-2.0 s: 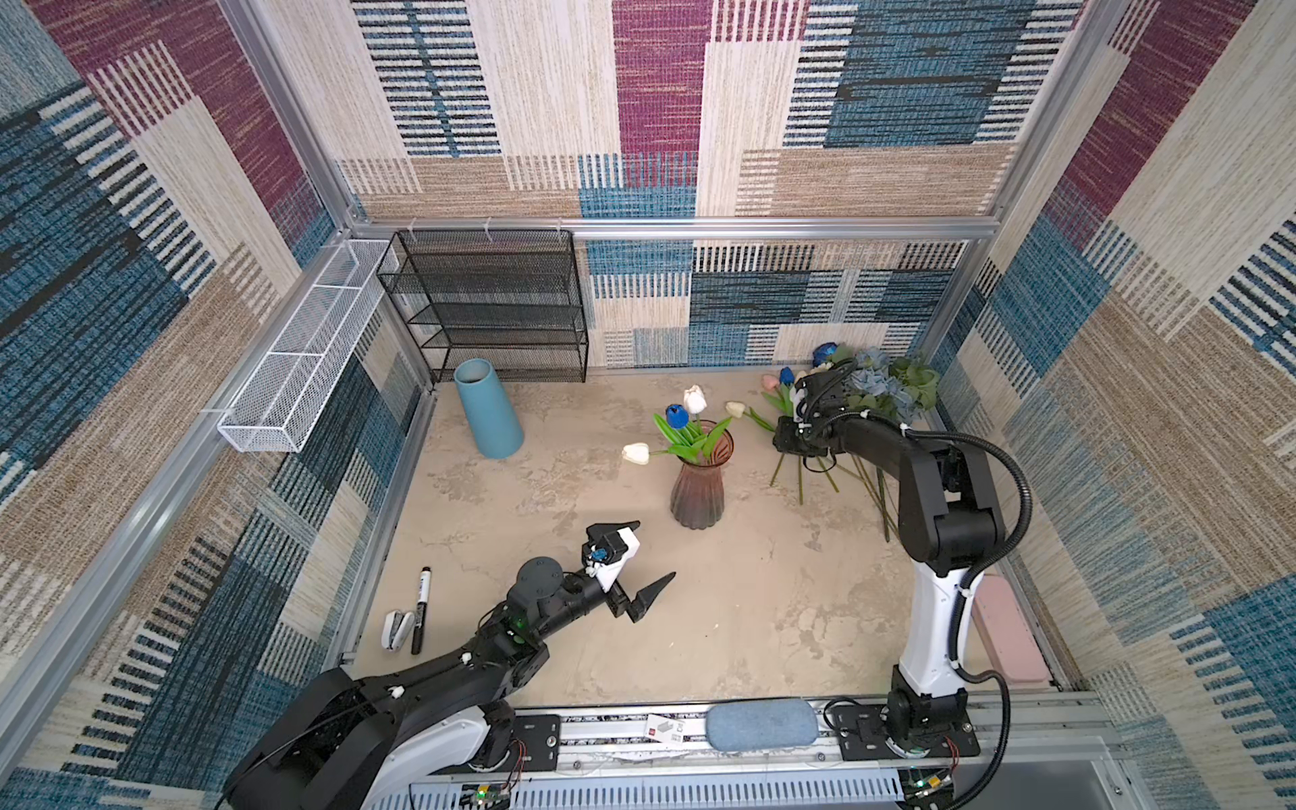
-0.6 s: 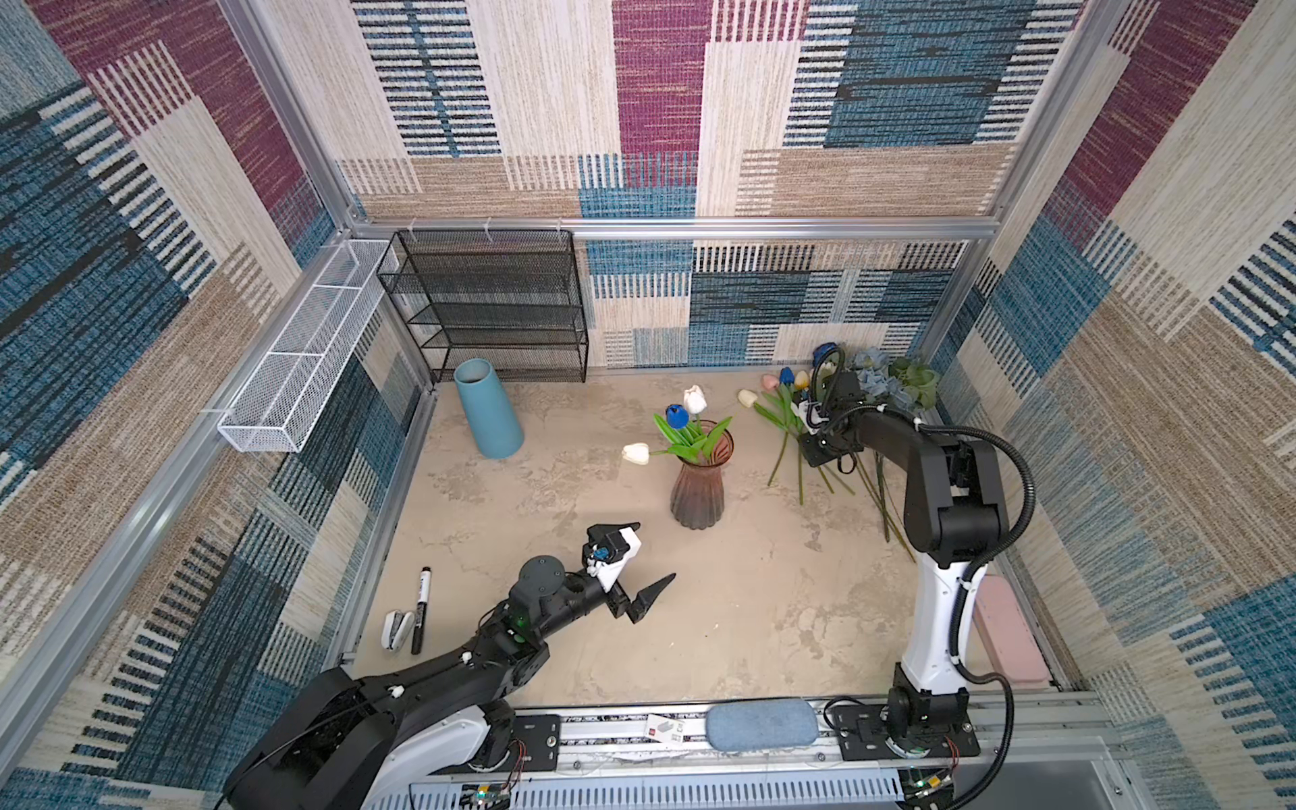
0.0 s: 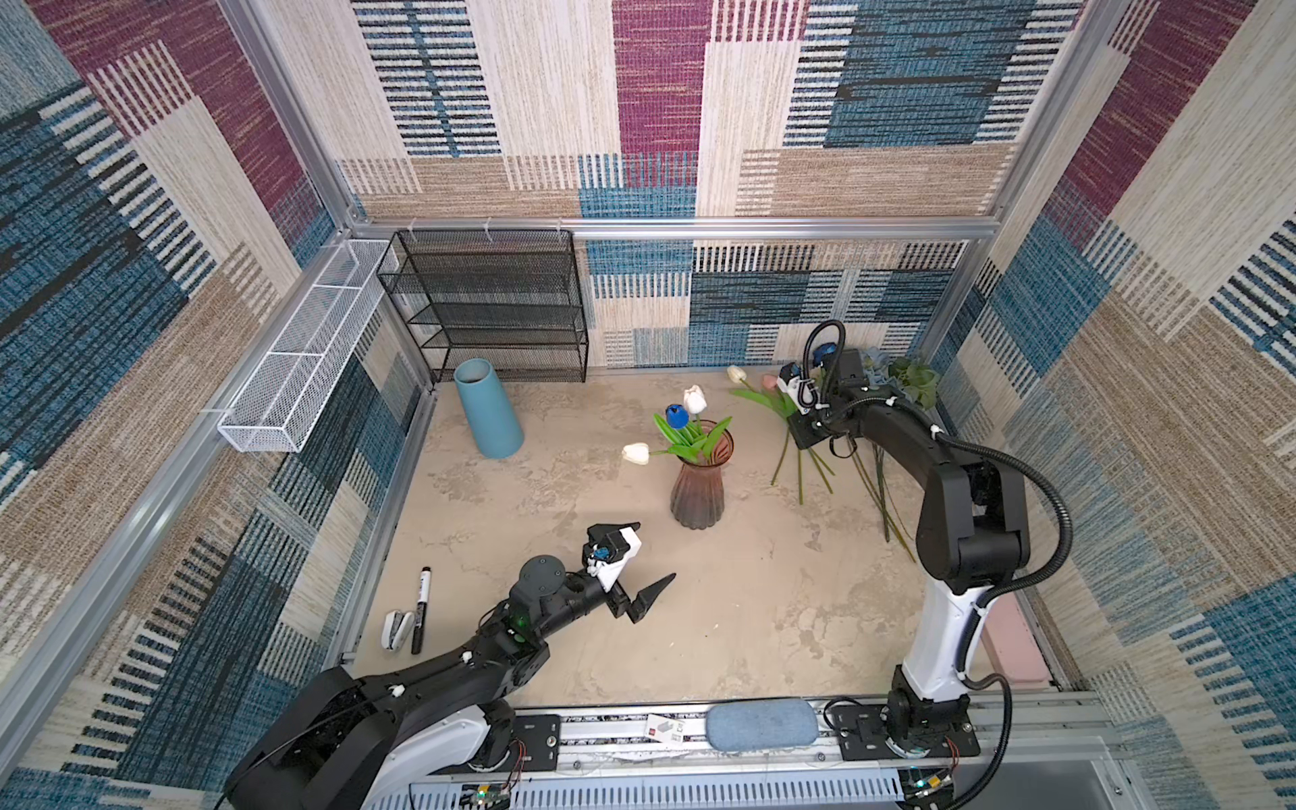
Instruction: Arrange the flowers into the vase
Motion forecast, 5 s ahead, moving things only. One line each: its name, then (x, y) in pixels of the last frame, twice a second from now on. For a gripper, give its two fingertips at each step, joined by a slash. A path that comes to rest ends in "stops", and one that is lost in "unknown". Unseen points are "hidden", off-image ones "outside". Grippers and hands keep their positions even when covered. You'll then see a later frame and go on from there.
white tulip: (780, 407) (747, 344) (741, 330) (725, 337) (712, 356) (711, 410) (717, 440) stops
robot's right gripper: (791, 430)/(792, 429) (763, 383)/(764, 382) (742, 374)/(743, 372) (721, 382)/(722, 381) (716, 402)/(717, 400) (712, 417)/(717, 409) (712, 411)/(738, 384) (772, 331)/(823, 317) (798, 406)/(813, 410) (779, 430)/(794, 434) (778, 433)/(790, 435)

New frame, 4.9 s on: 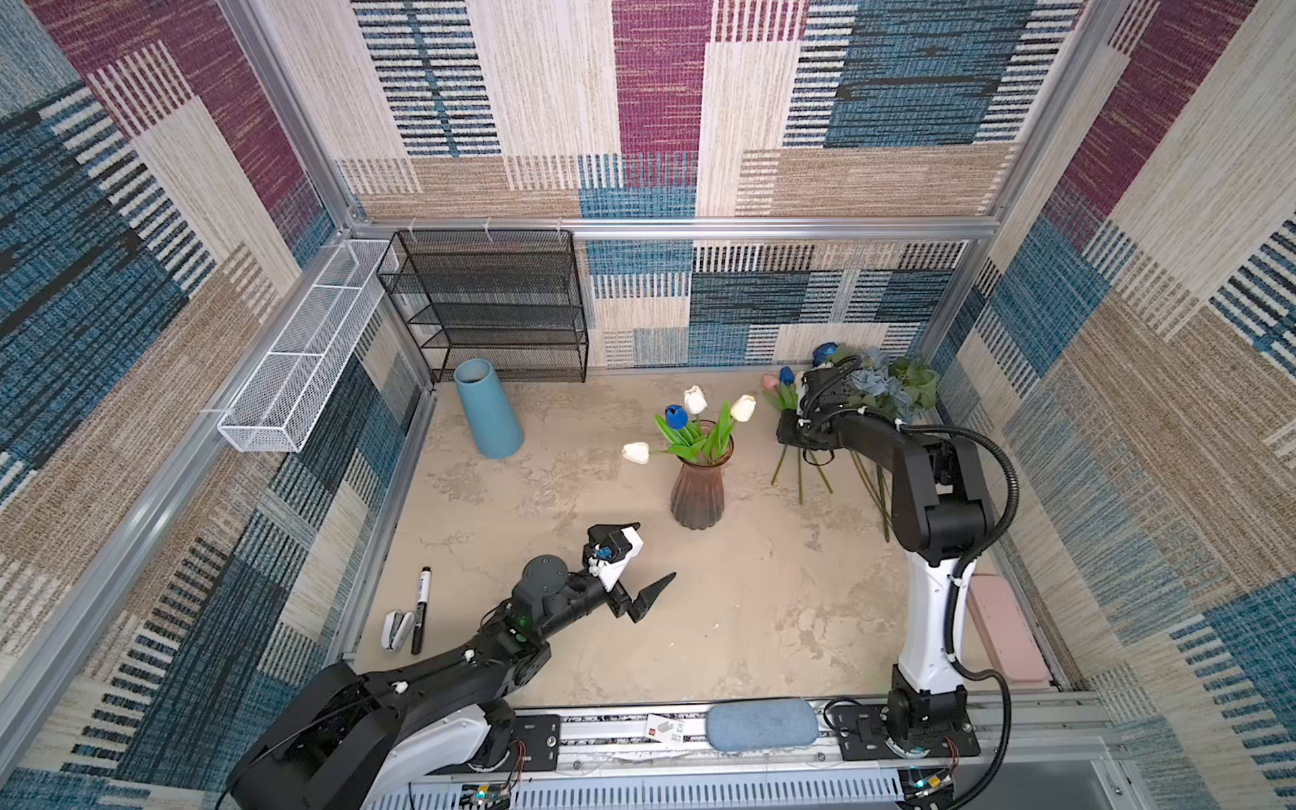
blue tulip: (794, 427) (792, 413) (790, 398) (793, 348) (773, 333) (737, 350) (705, 373) (696, 422) (695, 433) stops
robot's left gripper: (640, 526)/(674, 574) (640, 525)/(674, 574) (640, 529)/(673, 578) (628, 530)/(664, 582) (605, 521)/(648, 564) (611, 521)/(653, 564) (610, 519)/(653, 562) (611, 519)/(654, 562) (611, 519)/(654, 562) (625, 524)/(663, 571) (627, 523)/(664, 571)
robot's right gripper: (777, 432)/(792, 435) (781, 432)/(783, 432) (782, 409)/(784, 410) (786, 360)/(788, 360) (764, 367)/(766, 365) (715, 378)/(716, 377) (701, 393)/(703, 391) (691, 408)/(712, 390) (735, 366)/(777, 347) (795, 359)/(827, 364) (787, 429)/(804, 433)

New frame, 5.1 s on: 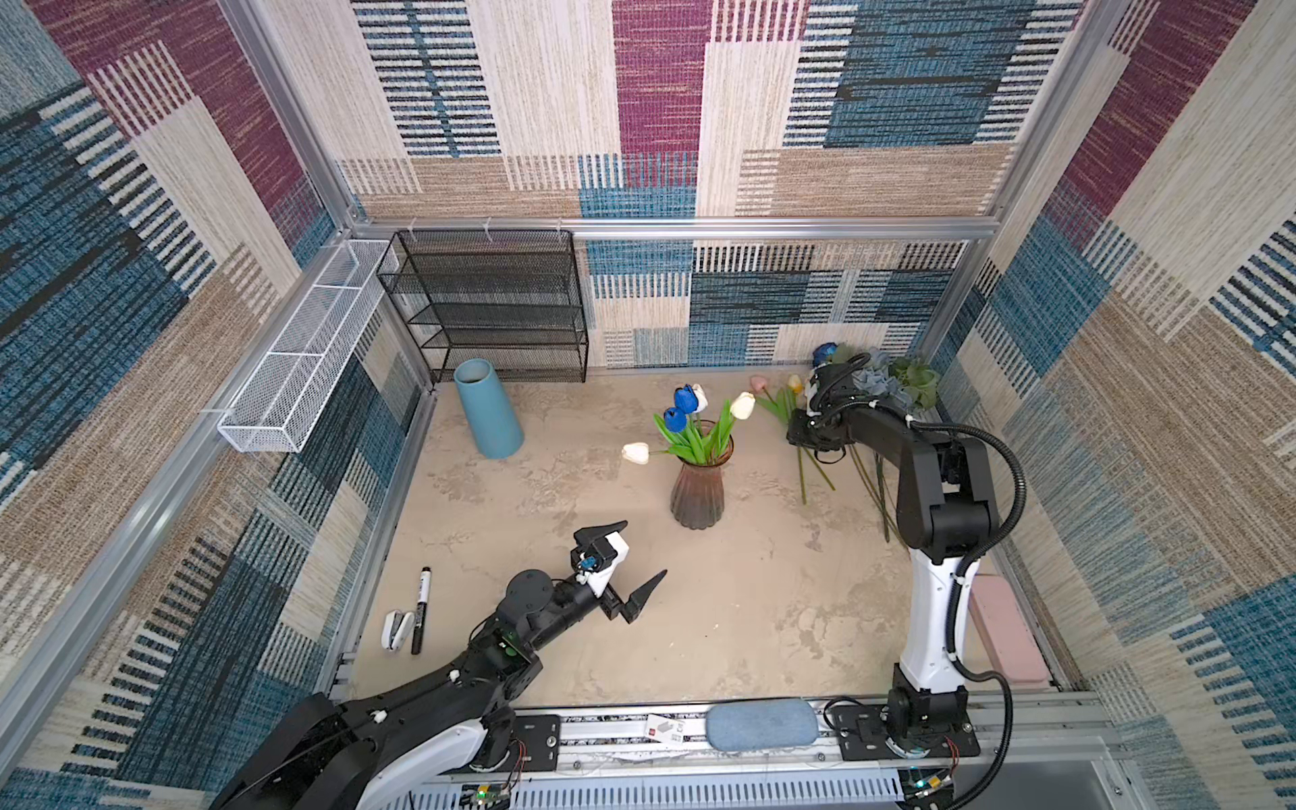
yellow tulip: (798, 429) (792, 431) (796, 425) (798, 427) (795, 376) (782, 332) (748, 344) (731, 360) (719, 372) (710, 410) (707, 429)
robot's right gripper: (787, 435)/(802, 439) (790, 439)/(800, 441) (796, 428)/(797, 428) (798, 432)/(799, 432) (806, 374)/(807, 374) (774, 380)/(775, 379) (733, 382)/(733, 381) (726, 396)/(727, 395) (719, 404)/(720, 403) (705, 412)/(720, 399) (716, 399)/(738, 381)

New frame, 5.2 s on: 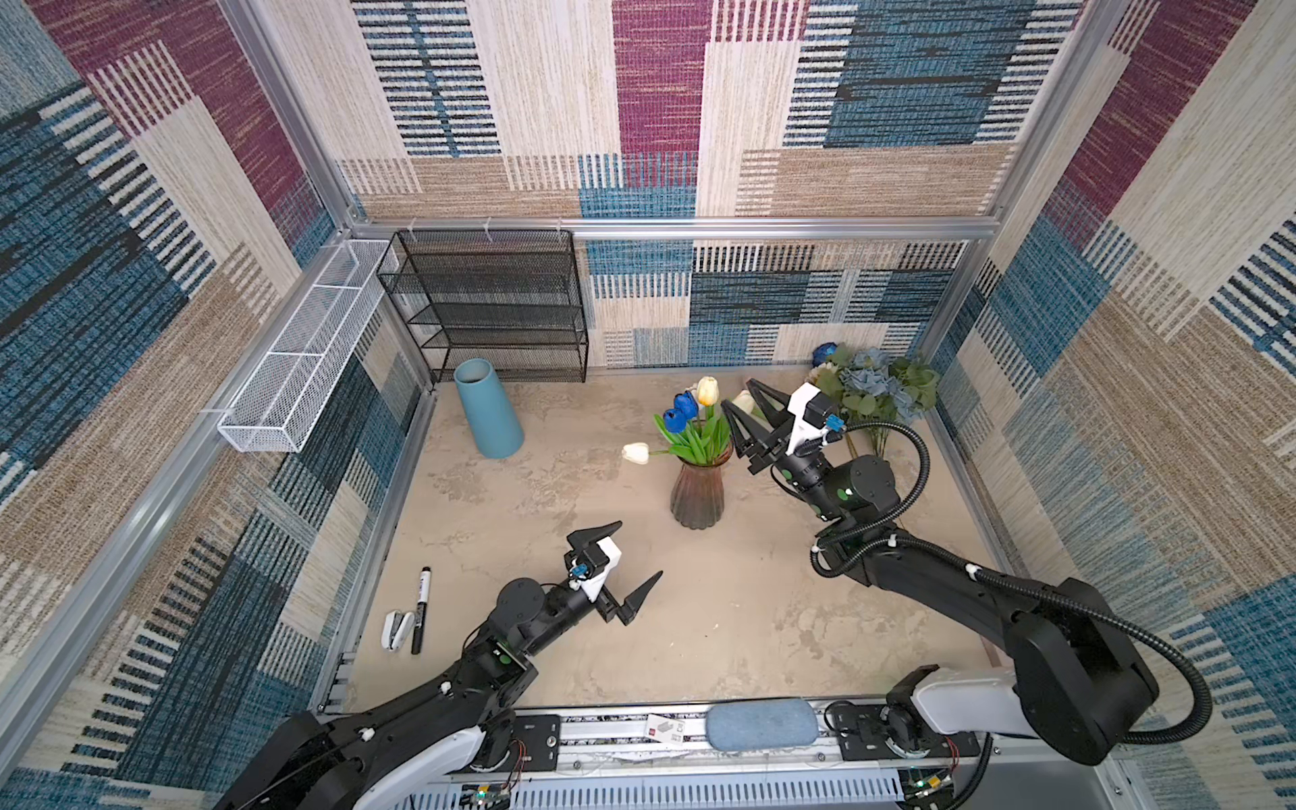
pink tulip: (782, 429) (782, 429) (782, 429) (782, 428) (785, 421) (784, 396) (767, 348) (752, 358) (745, 370) (759, 409) (737, 404)
robot's right gripper: (724, 402)/(748, 383) (799, 357)/(835, 352) (776, 424)/(795, 428) (787, 436)/(802, 438) (792, 435)/(793, 435) (783, 404)/(783, 404) (778, 383)/(779, 382) (745, 381)/(746, 380) (723, 395)/(723, 394) (710, 408)/(725, 391) (712, 370)/(716, 367)

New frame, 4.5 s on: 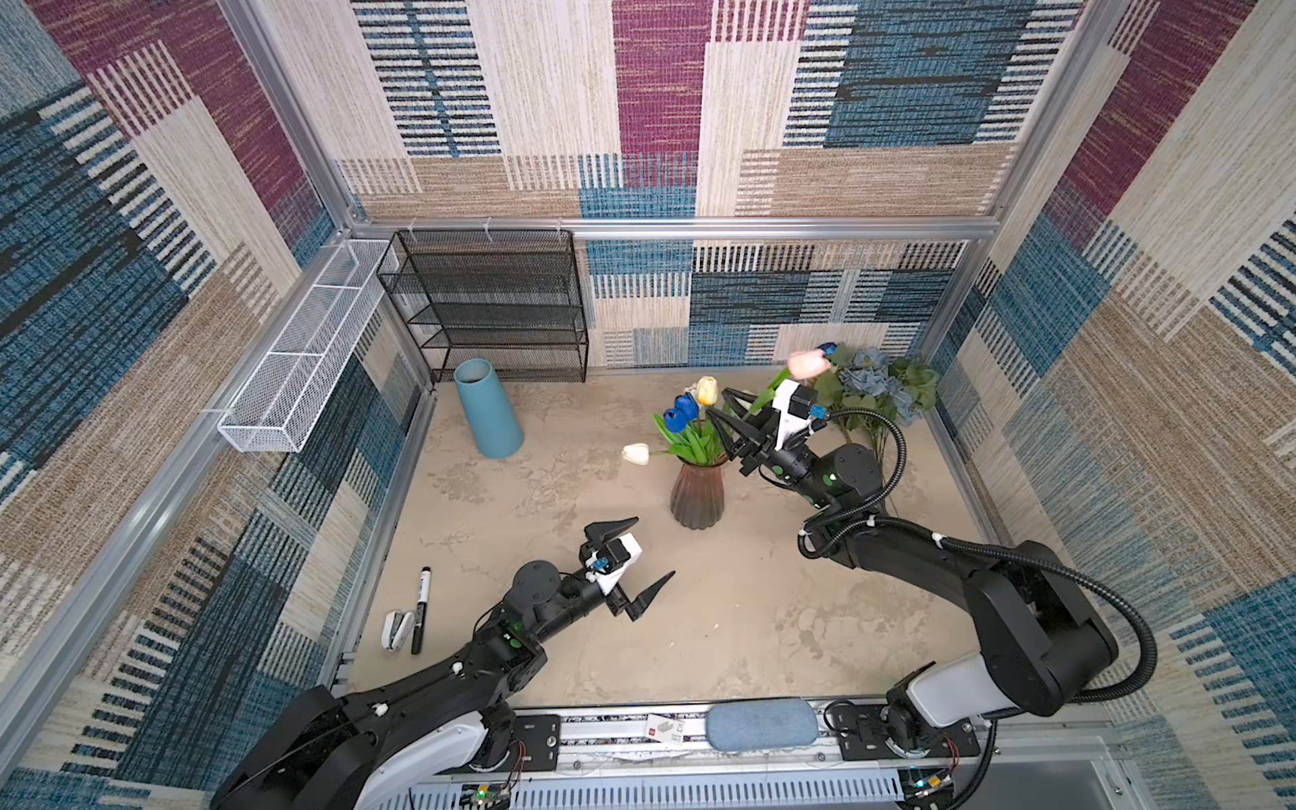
white tulip: (721, 439) (721, 439) (721, 439) (721, 439) (721, 439) (721, 439) (721, 439) (721, 439) (712, 419) (702, 382) (689, 327)
blue tulip: (695, 433) (695, 433) (695, 433) (695, 433) (693, 437) (693, 437) (693, 437) (693, 437) (685, 419) (677, 384) (667, 330)
yellow tulip: (707, 429) (707, 429) (707, 429) (707, 429) (707, 429) (707, 429) (707, 429) (707, 429) (697, 411) (687, 376) (677, 321)
pink tulip: (759, 409) (737, 404) (715, 399) (699, 421) (701, 441) (701, 441) (701, 441) (701, 441) (693, 423) (684, 388) (673, 333)
brown ribbed glass vase: (699, 478) (699, 478) (699, 478) (699, 478) (699, 478) (699, 478) (699, 478) (699, 478) (695, 458) (687, 423) (673, 368)
robot's right gripper: (710, 408)/(725, 391) (712, 370)/(716, 367) (682, 387)/(684, 386) (667, 407)/(685, 385) (702, 382)/(741, 351) (744, 487)/(787, 456) (701, 487)/(736, 454) (673, 473)/(705, 437) (672, 458)/(692, 436) (672, 398)/(695, 380) (650, 342)/(671, 326)

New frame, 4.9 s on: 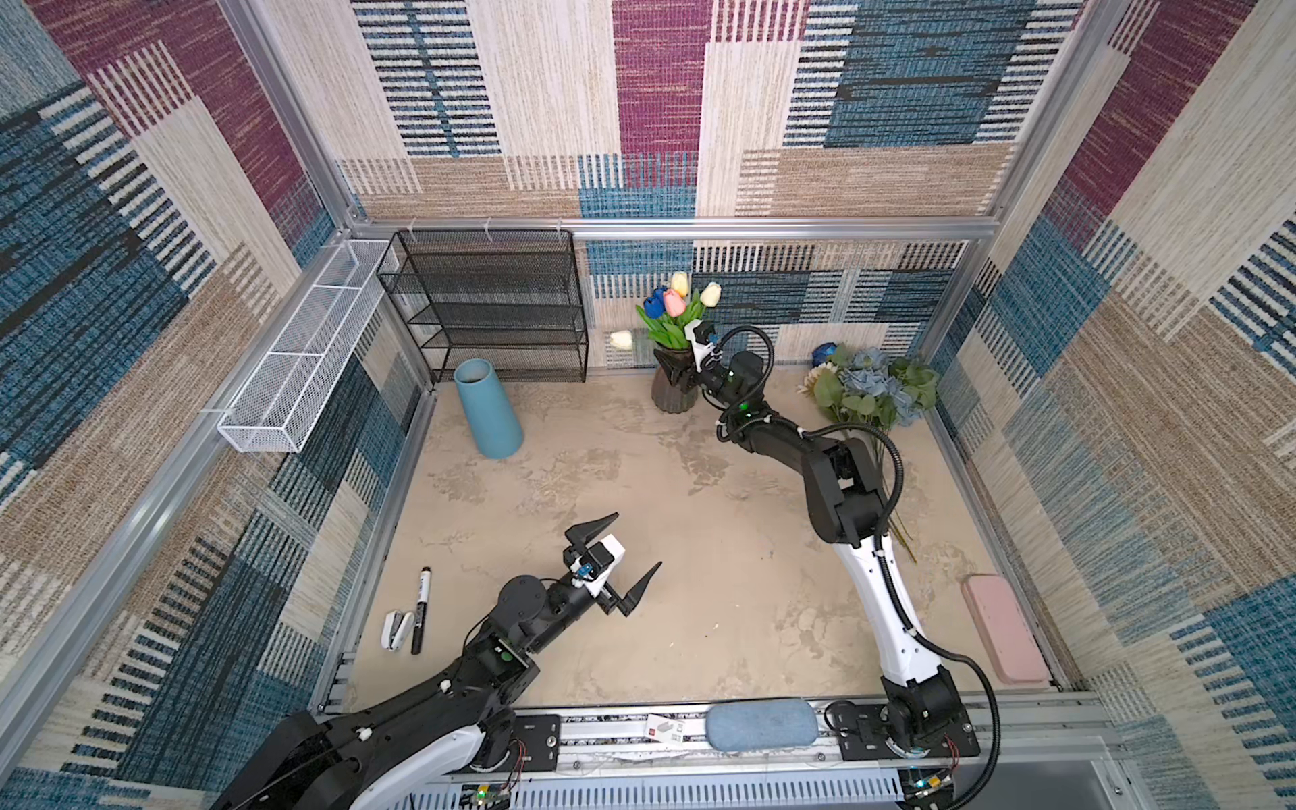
teal ceramic vase: (488, 409) (488, 409) (488, 409) (488, 409) (488, 409) (488, 409) (488, 409) (503, 416) (528, 427) (553, 437) (640, 482)
robot's left gripper: (618, 516)/(659, 563) (618, 516)/(659, 563) (618, 517)/(658, 564) (601, 498)/(648, 539) (470, 440)/(529, 436) (454, 403)/(507, 401) (449, 376)/(501, 374) (462, 370)/(503, 371) (465, 374)/(507, 376) (535, 397)/(576, 408) (658, 435)/(691, 465)
robot's right gripper: (656, 348)/(678, 331) (643, 347)/(663, 331) (639, 349)/(669, 325) (675, 358)/(711, 334) (721, 455)/(757, 424) (735, 488)/(769, 457) (735, 486)/(771, 454) (738, 482)/(776, 449) (739, 473)/(779, 443) (754, 425)/(800, 411) (819, 352)/(863, 357)

